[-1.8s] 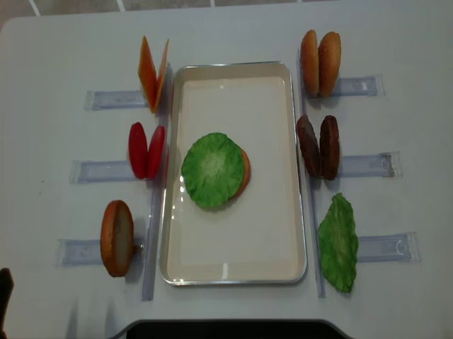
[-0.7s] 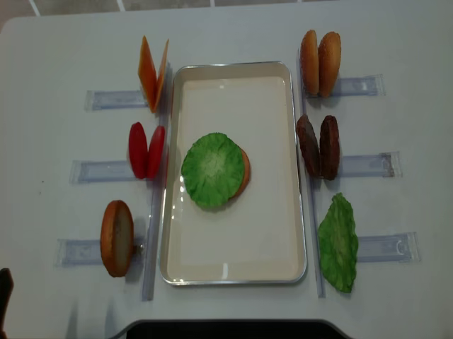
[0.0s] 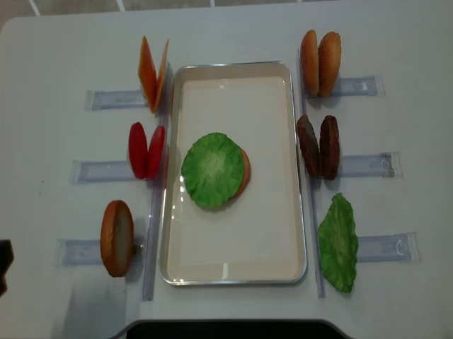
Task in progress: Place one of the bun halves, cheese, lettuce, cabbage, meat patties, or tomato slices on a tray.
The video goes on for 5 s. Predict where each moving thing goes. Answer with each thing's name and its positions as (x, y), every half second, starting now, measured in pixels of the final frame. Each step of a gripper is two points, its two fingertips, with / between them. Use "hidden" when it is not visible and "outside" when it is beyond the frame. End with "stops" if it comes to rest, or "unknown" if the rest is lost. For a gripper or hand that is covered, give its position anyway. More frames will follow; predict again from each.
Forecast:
red tomato slice: (156, 152) (156, 152) (156, 152) (156, 152) (156, 152) (156, 152) (157, 145) (160, 132) (163, 119) (209, 116) (233, 139)
black robot gripper: (0, 294)/(3, 290) (5, 186)/(39, 180) (30, 121)/(66, 114) (97, 115)/(131, 109) (127, 128)/(161, 123) (141, 141)/(173, 135) (149, 141)/(174, 136) (155, 132)/(171, 128) (162, 122)/(168, 120) (207, 121)/(212, 119) (231, 145)/(236, 141)

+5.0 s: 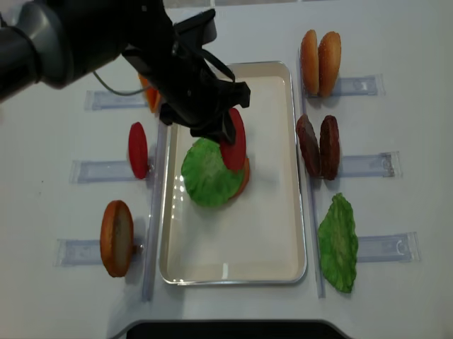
red tomato slice: (233, 139) (227, 152) (223, 156) (223, 158) (214, 167) (208, 172) stops
black robot gripper: (231, 145)/(236, 141) (226, 157)/(231, 153) (222, 161)/(227, 157) (222, 162)/(226, 159) (196, 168)/(213, 167) (171, 153)/(200, 154) (140, 97)/(177, 98) (77, 55)/(120, 54) (15, 147)/(61, 145) (2, 274)/(42, 272) (0, 297)/(28, 295)

